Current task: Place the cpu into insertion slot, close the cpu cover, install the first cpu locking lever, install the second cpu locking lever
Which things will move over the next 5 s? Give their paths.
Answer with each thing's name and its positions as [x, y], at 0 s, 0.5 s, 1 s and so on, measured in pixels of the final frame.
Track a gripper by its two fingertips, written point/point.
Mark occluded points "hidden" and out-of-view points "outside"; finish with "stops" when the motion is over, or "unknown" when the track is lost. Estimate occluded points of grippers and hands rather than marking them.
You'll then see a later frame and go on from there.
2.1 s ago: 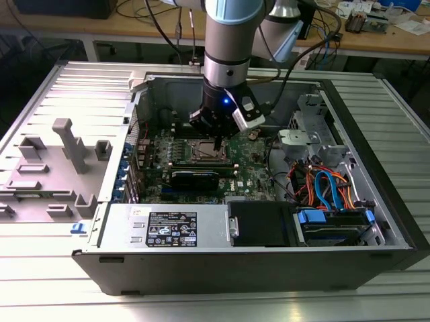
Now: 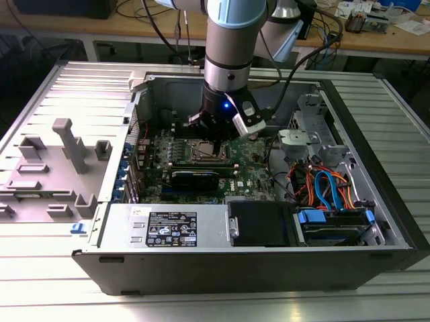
gripper: [216, 150]/[215, 150] [216, 150]/[215, 150] [216, 152]/[215, 152] [215, 152]/[215, 152] [211, 152]/[211, 152] [210, 152]/[209, 152] [206, 153]/[206, 153] [203, 154]/[203, 154] [201, 155]/[200, 155] stops

